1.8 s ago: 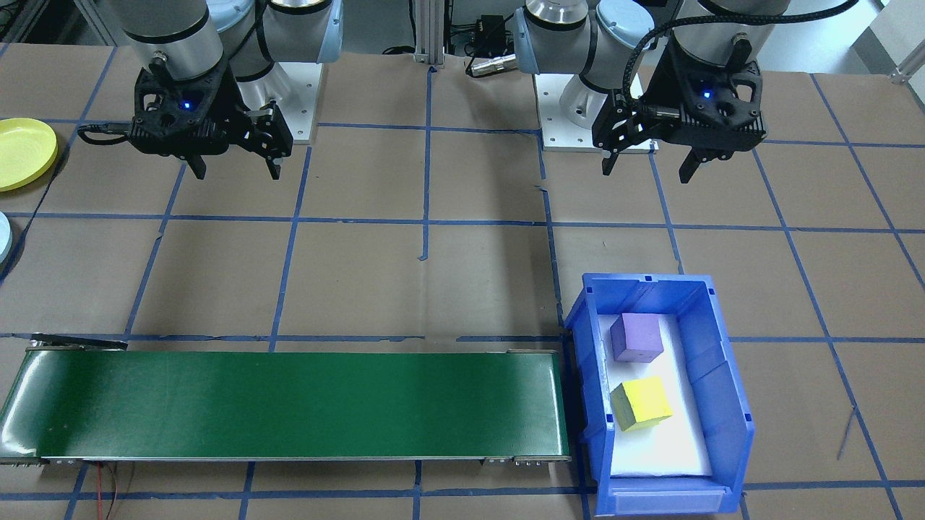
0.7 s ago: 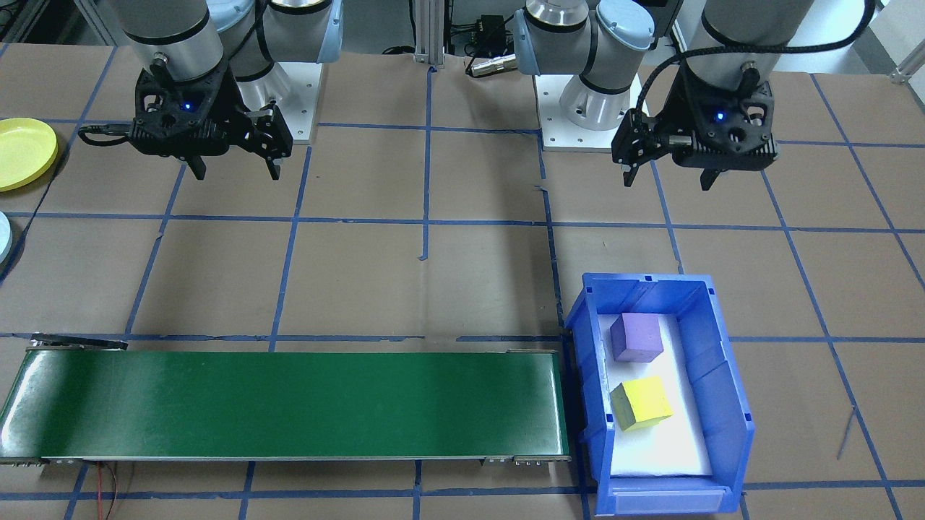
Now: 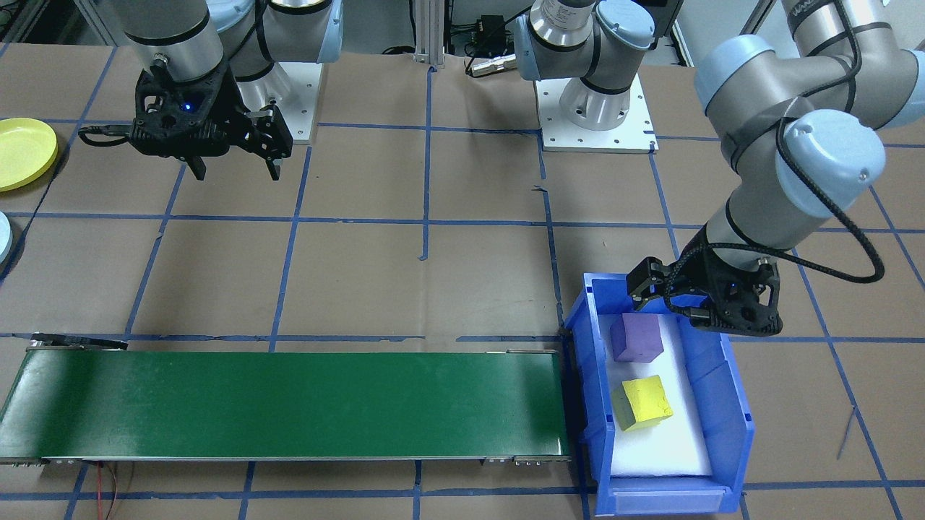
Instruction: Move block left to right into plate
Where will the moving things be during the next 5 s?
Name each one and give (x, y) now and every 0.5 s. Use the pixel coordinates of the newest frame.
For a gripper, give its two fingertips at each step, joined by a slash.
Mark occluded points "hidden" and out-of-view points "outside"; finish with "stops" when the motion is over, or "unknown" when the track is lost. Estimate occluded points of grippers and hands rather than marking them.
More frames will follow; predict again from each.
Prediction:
purple block: (636, 337) (636, 337) (636, 337) (649, 338) (667, 340) (612, 358) (534, 380) (514, 383) (493, 387) (472, 389) (449, 389)
robot's left gripper: (700, 313)/(637, 306) (682, 333)/(624, 327) (660, 342)/(620, 338) (645, 349)/(627, 347) (676, 343)/(654, 343) (623, 352)/(598, 352) (556, 378)/(515, 377) (552, 384)/(491, 379) (564, 395)/(498, 390) (658, 407)/(593, 413) (694, 413)/(638, 427)
robot's right gripper: (274, 175)/(205, 175) (275, 175)/(206, 175) (275, 175)/(206, 175) (275, 175)/(206, 175) (275, 175)/(206, 175) (275, 175)/(206, 175) (275, 176)/(206, 176) (275, 177)/(207, 177) (283, 221)/(214, 222) (315, 300)/(249, 301) (335, 371)/(276, 364)

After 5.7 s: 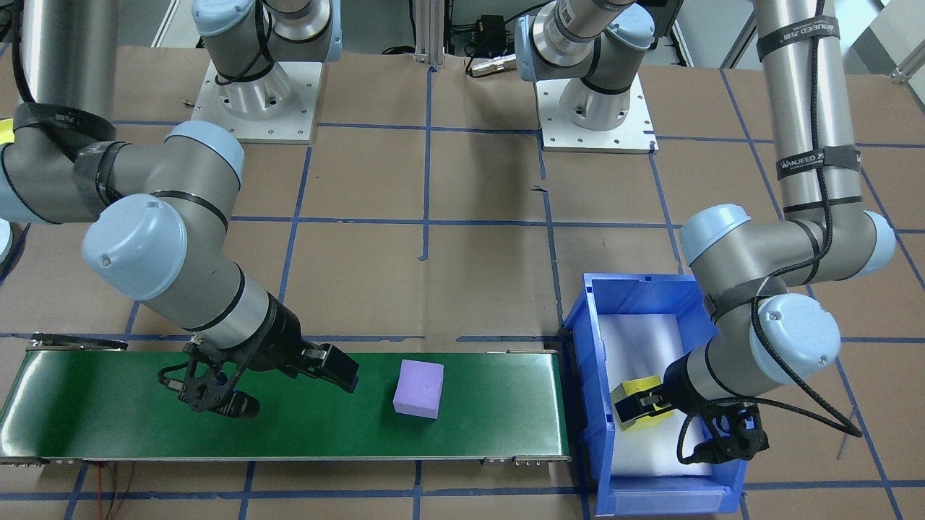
purple block: (418, 389) (395, 389) (373, 391) (351, 394) (329, 397) hidden hidden hidden hidden hidden hidden
yellow block: (640, 403) (649, 399) (629, 387) (605, 375) (580, 362) (562, 368) (545, 380) (529, 393) (517, 395) (498, 395) (475, 393)
robot's left gripper: (666, 408)/(630, 418) (660, 405)/(636, 410) (685, 371)/(658, 374) (667, 314)/(637, 315) (609, 344)/(578, 340) (567, 368)/(537, 363) (556, 389)/(526, 384) (550, 398)/(512, 392) (558, 395)/(497, 387) (594, 348)/(527, 341) (705, 238)/(634, 237)
robot's right gripper: (354, 385)/(301, 372) (364, 377)/(312, 364) (367, 378)/(315, 365) (368, 389)/(316, 377) (352, 399)/(330, 395) (279, 404)/(254, 406) (44, 347)/(12, 359) outside outside outside (19, 283)/outside

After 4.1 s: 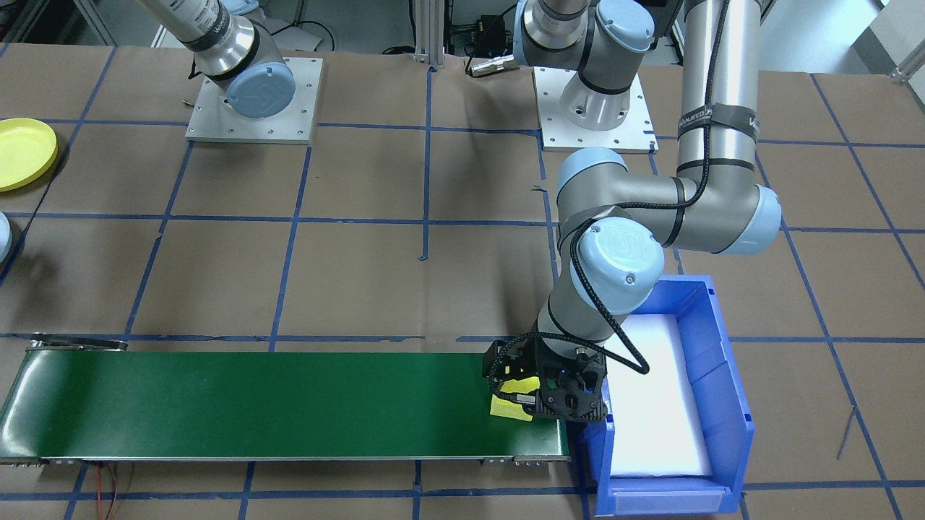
yellow block: (515, 396) (492, 394) (470, 393) (448, 392) (424, 391) (401, 391) (377, 392) (352, 392) (328, 393) (305, 393) (285, 394)
robot's left gripper: (559, 393)/(498, 385) (619, 325)/(550, 320) (716, 215)/(645, 214) (689, 164)/(619, 162) (678, 150)/(605, 152) (684, 148)/(611, 150) (683, 147)/(610, 149) (681, 147)/(609, 149) (696, 141)/(625, 146) stops
robot's right gripper: outside outside (46, 296)/outside (167, 335)/(104, 343) (267, 388)/(213, 386) (296, 400)/(245, 393) (319, 397)/(270, 389) (321, 397)/(273, 389) (322, 398)/(273, 389) (322, 398)/(274, 389) (313, 394)/(284, 390)

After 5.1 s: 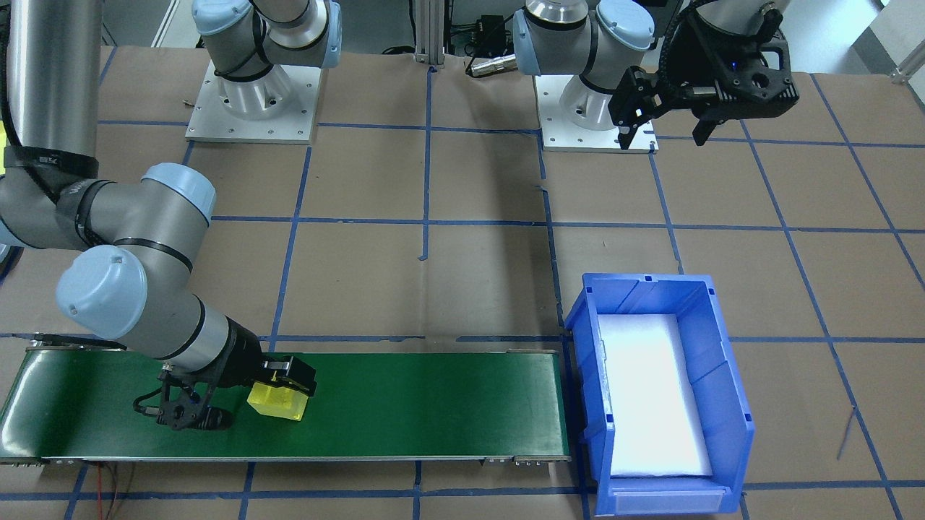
yellow block: (280, 394) (167, 333) (54, 271) hidden hidden hidden (1, 165) stops
robot's right gripper: (308, 391)/(279, 389) (231, 368)/(197, 374) (77, 268)/(42, 277) outside outside (12, 158)/outside outside (13, 232)/outside (121, 234)/(45, 236) (229, 190)/(153, 191) (264, 186)/(192, 189)

